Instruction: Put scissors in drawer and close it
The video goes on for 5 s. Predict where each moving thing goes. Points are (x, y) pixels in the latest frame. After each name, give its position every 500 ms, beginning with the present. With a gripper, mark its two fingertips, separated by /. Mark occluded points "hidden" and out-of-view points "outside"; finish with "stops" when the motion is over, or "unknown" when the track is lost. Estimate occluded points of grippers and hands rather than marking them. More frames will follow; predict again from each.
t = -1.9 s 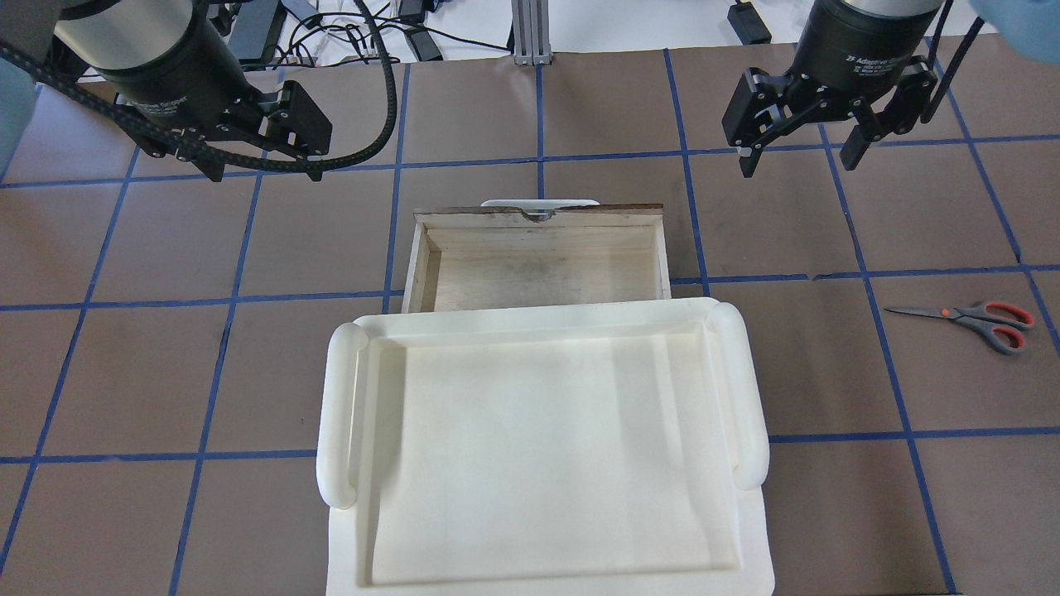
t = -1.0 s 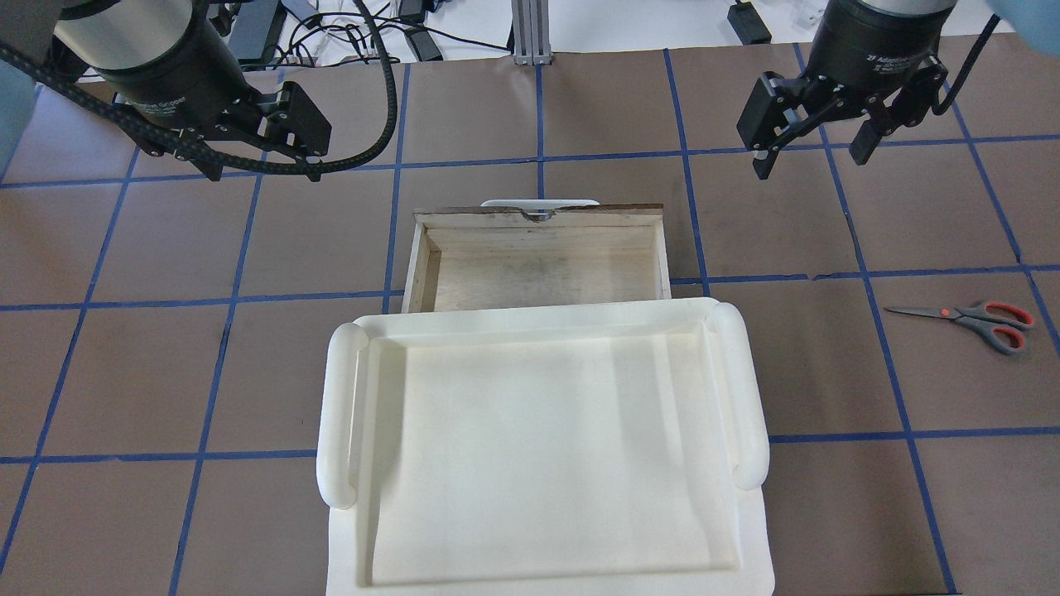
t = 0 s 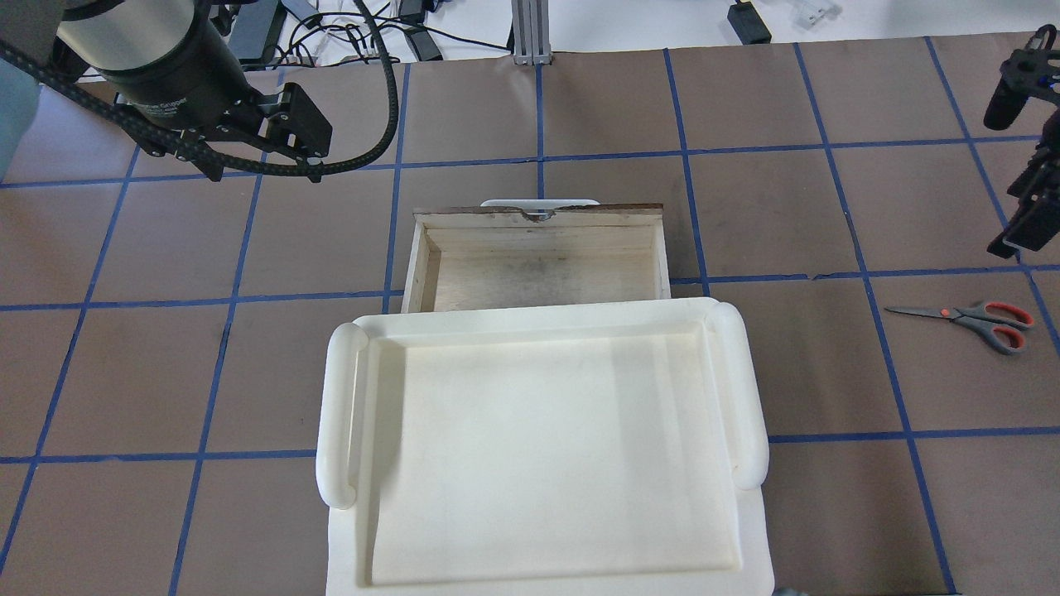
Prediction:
grey and orange scissors: (974, 323) (974, 323) (974, 323) (974, 323) (974, 323) (981, 315) (1000, 285) (997, 244) (920, 200) (759, 214) (622, 245)
robot's right gripper: (998, 250)/(1016, 197) (1023, 303)/(1010, 246) (993, 313)/(973, 257) (983, 336)/(965, 281) (984, 347)/(968, 295) (978, 333)/(971, 309) (990, 318)/(985, 298) (1012, 248)/(1006, 227) (919, 208)/(913, 186) (733, 222)/(730, 199) (608, 254)/(609, 230)

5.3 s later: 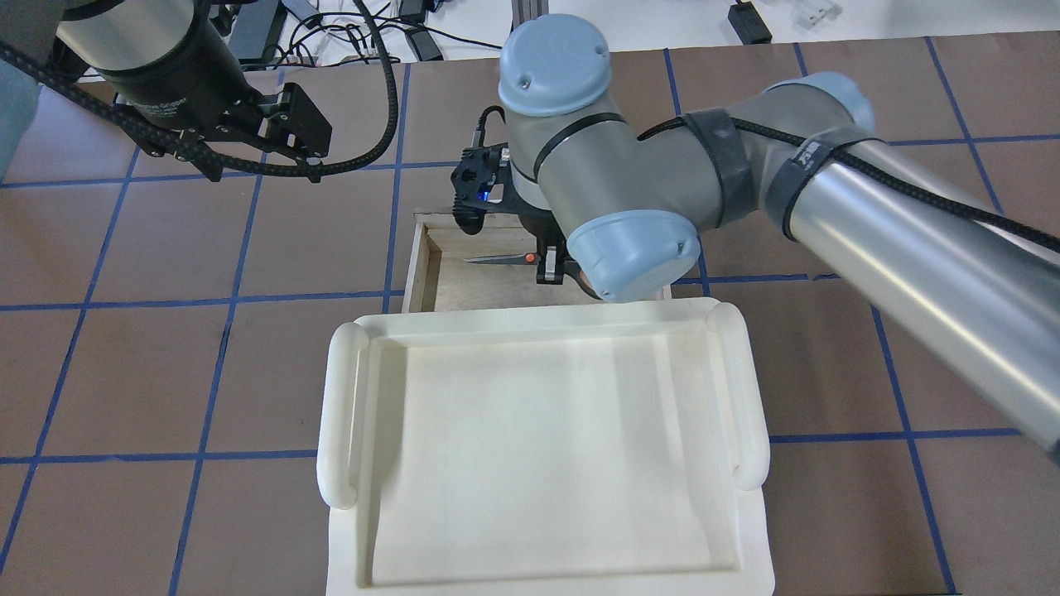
grey and orange scissors: (552, 262) (537, 286) hidden hidden hidden (550, 313) stops
robot's left gripper: (225, 174)/(316, 174) (225, 174)/(316, 174) (225, 174)/(316, 174) (225, 174)/(316, 174) (225, 174)/(316, 174) (226, 175)/(317, 174) (256, 167)/(343, 157) (342, 132)/(420, 115) (424, 113)/(492, 99) (469, 116)/(533, 108) (482, 140)/(542, 133)
robot's right gripper: (555, 273)/(557, 250) (537, 300)/(538, 277) (545, 321)/(545, 298) (545, 324)/(545, 303) (538, 327)/(539, 291) (565, 283)/(569, 241) (669, 232)/(681, 190) (709, 203)/(749, 167) (726, 144)/(811, 122) (773, 143)/(868, 139) (776, 151)/(872, 148)

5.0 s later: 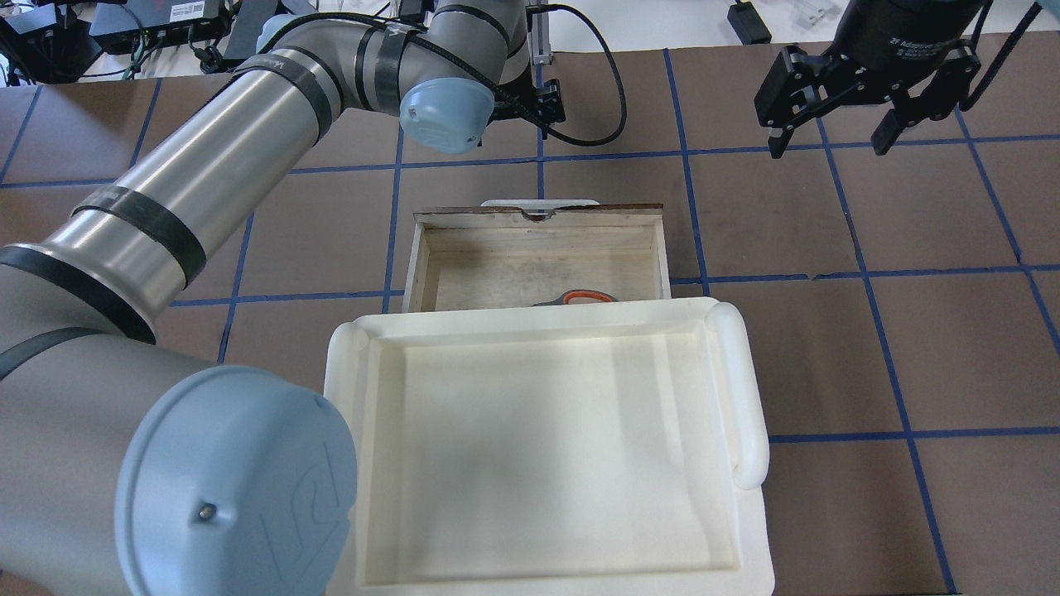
wooden drawer with white handle: (538, 285) (538, 285) (538, 285) (538, 285) (538, 287) (536, 293) (533, 305) (532, 327) (533, 352) (535, 377) (538, 396)
robot's left gripper: (482, 139)/(541, 132) (509, 181)/(565, 174) (521, 209)/(575, 203) (524, 228)/(579, 223) (526, 233)/(582, 228) (527, 233)/(583, 229) (524, 235)/(583, 231) (525, 252)/(587, 249) (529, 266)/(594, 265) (526, 281)/(594, 282) (525, 299)/(596, 300)
robot's right gripper: (776, 151)/(872, 148) (773, 150)/(867, 146) (771, 153)/(863, 146) (770, 155)/(860, 147) (771, 156)/(860, 147) (767, 156)/(856, 147) (768, 157)/(856, 148) (768, 161)/(856, 151) (768, 165)/(856, 156) stops

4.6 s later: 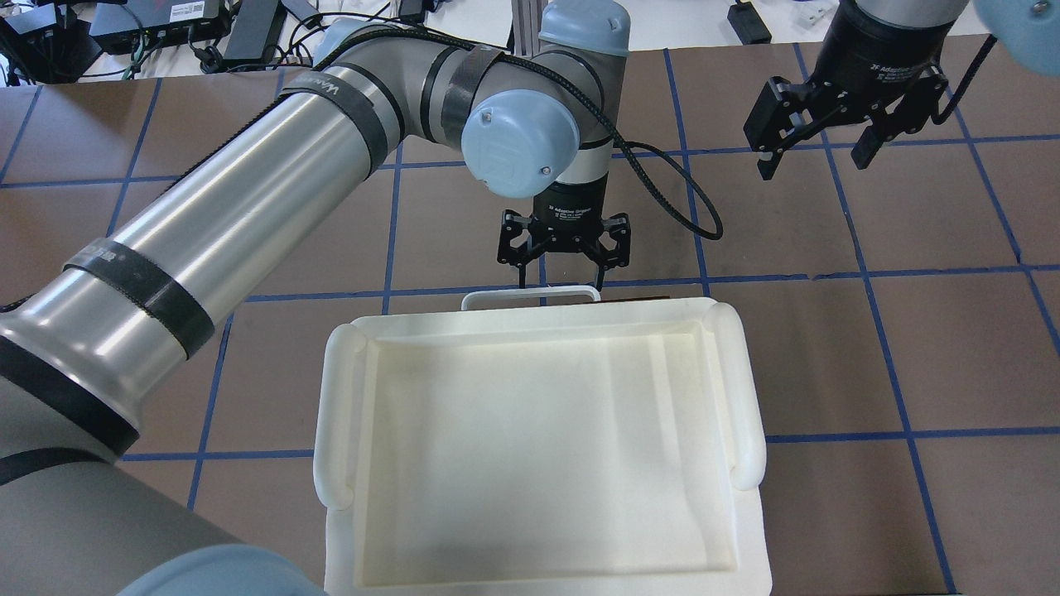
robot's left gripper: (525, 284)/(594, 285) (525, 302)/(596, 303) (526, 315)/(597, 314) (525, 326)/(598, 326) (525, 332)/(600, 330) (511, 286)/(590, 278) (485, 221)/(570, 205) (438, 177)/(519, 157) (345, 167)/(433, 149) (251, 146)/(342, 130) (250, 133)/(338, 122)

